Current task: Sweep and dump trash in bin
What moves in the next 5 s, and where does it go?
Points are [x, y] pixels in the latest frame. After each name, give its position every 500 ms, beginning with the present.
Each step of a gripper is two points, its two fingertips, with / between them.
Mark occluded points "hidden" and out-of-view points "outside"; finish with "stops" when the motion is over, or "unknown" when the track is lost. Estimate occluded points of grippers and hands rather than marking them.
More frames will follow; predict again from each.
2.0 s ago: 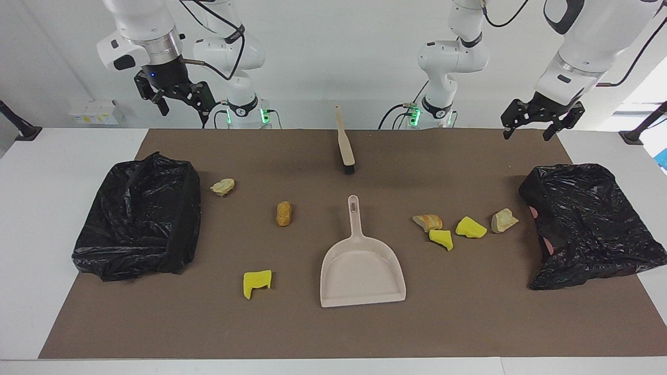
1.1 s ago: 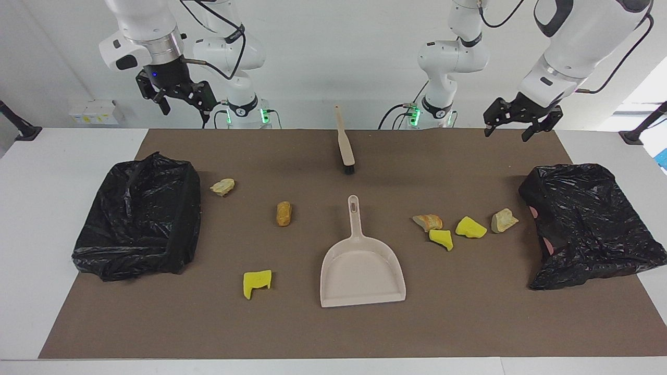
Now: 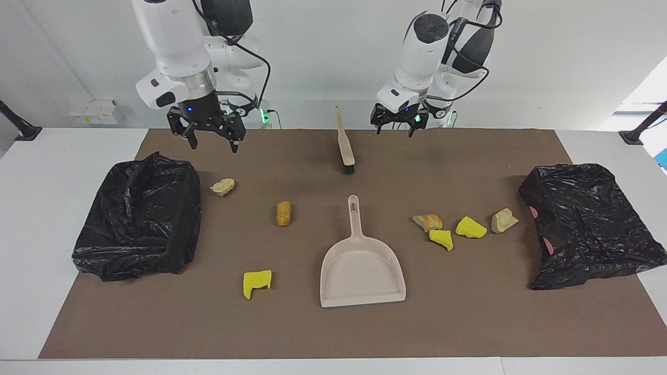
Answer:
beige dustpan: [362, 265] [362, 265] [362, 265] [362, 265] [362, 265] [362, 265] [364, 265] [367, 268] [369, 273] [350, 271] [346, 239]
beige hand brush with black bristles: [345, 143] [345, 143] [345, 143] [345, 143] hidden hidden hidden hidden [375, 168] [402, 181] [453, 187]
robot's left gripper: [379, 133]/[408, 135] [342, 131]/[368, 132] [329, 123]/[352, 125] [327, 124]/[350, 125] [329, 128]/[342, 128] [330, 127]/[342, 127] [335, 127]/[341, 127] [349, 137]/[355, 137] [368, 147]/[374, 147] [392, 158]/[399, 157] [436, 166]/[444, 165]
robot's right gripper: [197, 148]/[234, 151] [250, 195]/[285, 197] [282, 222]/[315, 222] [316, 222]/[347, 221] [335, 215]/[364, 212] [342, 216]/[370, 212] [345, 217]/[365, 215] [346, 220]/[356, 218] [337, 226]/[346, 223] [303, 232]/[311, 226] [294, 213]/[299, 205]

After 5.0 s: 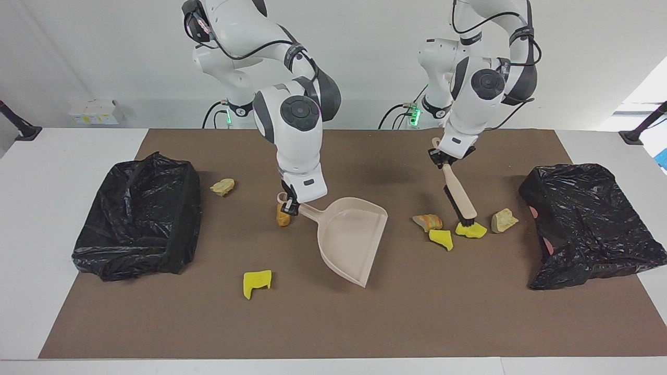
beige hand brush with black bristles: [456, 187] [521, 195] [519, 208] [489, 215] [447, 212] [410, 208] [375, 203] [374, 207] [399, 216] [387, 220] [379, 217]
striped croissant piece: [427, 222] [427, 222] [427, 222] [427, 222] [413, 217] [387, 215] [351, 218] [341, 225] stops
small yellow sponge piece: [442, 239] [442, 239] [442, 239] [442, 239] [426, 251] [403, 254] [384, 257] [383, 254] [383, 254] [372, 251] [362, 252]
yellow sponge wedge: [470, 227] [470, 227] [470, 227] [462, 227] [423, 235] [394, 238] [349, 248] [349, 248] [349, 248] [350, 247] [344, 245]
pale bread chunk: [503, 220] [503, 220] [502, 220] [482, 223] [440, 220] [402, 216] [365, 217] [358, 220] stops
robot's left gripper: [440, 167]/[447, 165] [502, 177]/[509, 175] [503, 188]/[510, 187] [476, 196]/[483, 196] [432, 193]/[439, 193] [395, 190]/[402, 189] [357, 182]/[364, 182] [357, 186]/[363, 185] [385, 197]/[392, 196] [375, 198]/[382, 198] [375, 198]/[383, 199]
robot's right gripper: [294, 214]/[299, 205] [289, 223]/[291, 213] [300, 232]/[301, 223] stops

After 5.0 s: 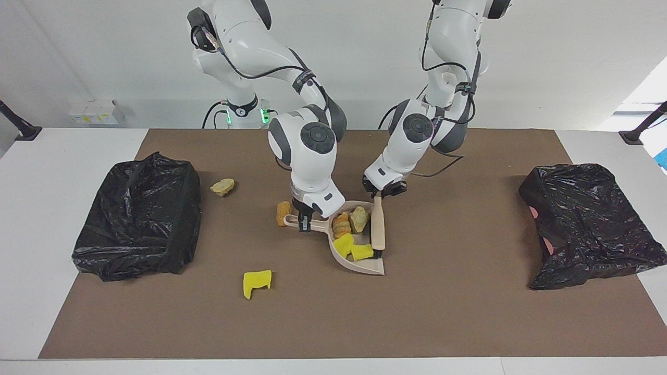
beige dustpan: [349, 236] [345, 239] [321, 240] [247, 235] [175, 224] [133, 210] [111, 203] [112, 198] [106, 191] [99, 183] [95, 174]
beige hand brush with black bristles: [377, 218] [395, 212] [389, 199] [366, 176] [362, 166] stops
striped croissant piece: [342, 225] [338, 228] [314, 229] [243, 224] [175, 214] [132, 199] [110, 192] [109, 189] [139, 188] [170, 188] [172, 187]
small yellow sponge piece: [362, 252] [362, 257] [339, 259] [264, 256] [192, 244] [143, 229] [127, 221] [135, 216] [144, 224] [153, 234] [153, 234]
yellow sponge wedge: [344, 245] [339, 249] [312, 252] [236, 250] [165, 239] [118, 222] [99, 215] [105, 211] [117, 208] [130, 206] [140, 211]
pale bread chunk: [359, 219] [358, 222] [337, 221] [266, 215] [199, 205] [156, 192] [135, 187] [136, 183] [146, 189] [156, 195] [156, 196]
robot's left gripper: [374, 197]/[381, 198] [392, 196]/[399, 196] [375, 178]/[382, 178] [356, 154]/[362, 153] [350, 148]/[357, 148] [347, 153]/[365, 151] [365, 169]/[391, 167] [417, 181]/[445, 180] [470, 172]/[501, 172] [497, 161]/[530, 161] [503, 149]/[537, 150]
robot's right gripper: [302, 231]/[303, 222] [299, 234]/[300, 224] [264, 235]/[266, 225] [181, 234]/[185, 224] [110, 224]/[115, 214] [63, 204]/[69, 195] [42, 195]/[47, 186] [43, 194]/[45, 184] [46, 183]/[48, 173] [31, 160]/[35, 149] [28, 141]/[33, 131]

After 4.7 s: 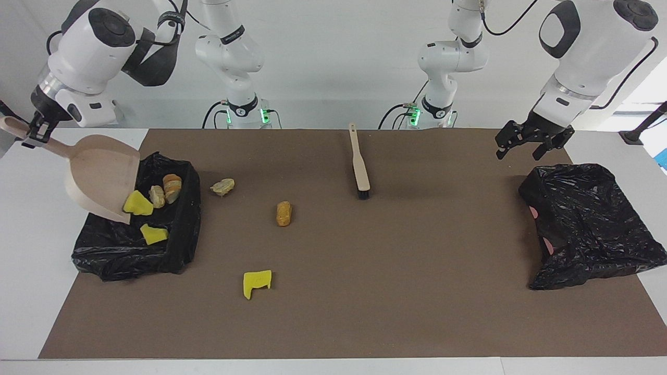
beige dustpan: [96, 173] [94, 176] [128, 198] [195, 247] [263, 287] [327, 292] [368, 275] [381, 268] stops
yellow sponge wedge: [138, 204] [142, 218] hidden hidden [142, 218] stops
robot's left gripper: [502, 156]/[535, 156] [503, 145]/[538, 146] [511, 144]/[546, 145] [511, 144]/[546, 145] [511, 144]/[546, 145] [509, 142]/[544, 144] [510, 141]/[546, 143] [510, 141]/[546, 143] [505, 140]/[540, 141] [491, 144]/[526, 147] [447, 172]/[480, 173]
robot's right gripper: [27, 144]/[32, 134] [27, 138]/[34, 128] [61, 153]/[71, 146] [162, 190]/[174, 185] [245, 223]/[257, 222] [326, 236]/[337, 236] [365, 221]/[375, 221] [371, 219]/[381, 218] [360, 212]/[384, 210] [347, 173]/[379, 170] [343, 140]/[371, 137]

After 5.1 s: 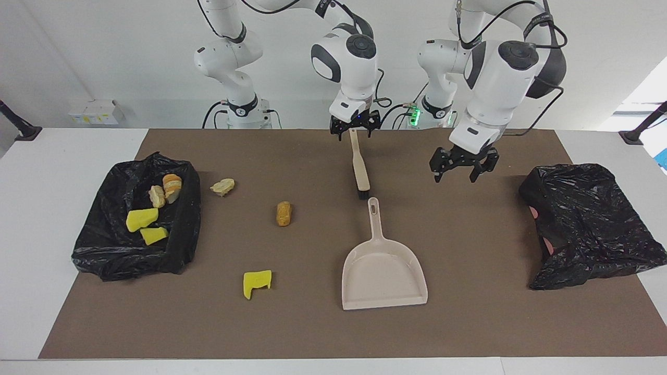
beige dustpan: [382, 268] [382, 268] [382, 268] [382, 268] [382, 268] [382, 268] [382, 268] [395, 270] [412, 273] [400, 262] [385, 244]
beige hand brush with black bristles: [360, 165] [360, 165] [360, 165] [358, 165] [336, 162] [279, 155] [242, 152] [230, 154] [230, 157] [253, 177] [278, 197]
pale bread chunk: [222, 186] [222, 186] [222, 186] [222, 186] [222, 186] [222, 186] [222, 186] [222, 186] [224, 188] [250, 204] [277, 222]
robot's left gripper: [439, 180]/[471, 180] [399, 208]/[429, 206] [374, 217]/[403, 214] [365, 222]/[392, 217] [366, 224]/[393, 221] [365, 221]/[391, 220] [369, 218]/[384, 218] [382, 220]/[392, 220] [423, 219]/[433, 222] [433, 218]/[442, 224] [427, 205]/[433, 212]
robot's right gripper: [341, 139]/[367, 136] [341, 143]/[364, 140] [343, 144]/[359, 142] [350, 145]/[356, 144] [339, 140]/[345, 141] [294, 132]/[300, 134] [259, 129]/[265, 133] [247, 131]/[253, 135] [243, 135]/[249, 139] [257, 154]/[264, 157] [292, 173]/[299, 175]

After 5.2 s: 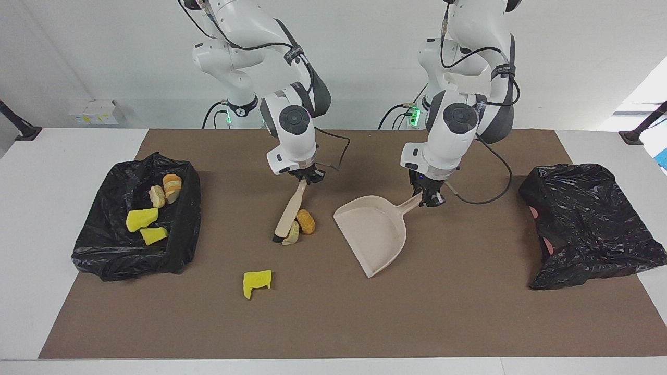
beige dustpan: [375, 230] [361, 221] [357, 221] [356, 221] [354, 221] [350, 218] [348, 212] [348, 209] [358, 213] [379, 220] [419, 219]
beige hand brush with black bristles: [292, 207] [327, 193] [336, 195] [301, 216] [248, 250] [242, 271] [274, 263] [315, 240] [318, 220] [296, 204] [321, 176]
pale bread chunk: [291, 232] [336, 225] [356, 223] [355, 224] [355, 228] [353, 225] [350, 219] [349, 216] [358, 219] [378, 226] [416, 226]
small brown bread roll: [305, 221] [349, 209] [360, 203] [359, 203] [357, 203] [353, 199] [351, 195] [350, 193] [361, 196] [384, 203] [423, 202]
L-shaped yellow sponge piece: [256, 282] [256, 282] [256, 282] [256, 282] [256, 282] [262, 278] [292, 263] [336, 239] [365, 231] [385, 240] [422, 242]
robot's left gripper: [416, 197]/[421, 205] [402, 193]/[406, 201] [401, 195]/[405, 203] [401, 196]/[405, 203] [398, 194]/[402, 201] [392, 187]/[397, 194] [388, 182]/[393, 189] [389, 181]/[394, 188] [393, 186]/[396, 193] [426, 200]/[429, 208] [475, 203]/[479, 212]
robot's right gripper: [303, 181]/[309, 183] [332, 168]/[339, 169] [336, 169]/[343, 169] [298, 188]/[306, 188] [237, 216]/[246, 216] [218, 243]/[227, 241] [259, 228]/[267, 226] [305, 205]/[312, 202] [304, 194]/[312, 191] [290, 170]/[299, 170] [318, 146]/[326, 146]

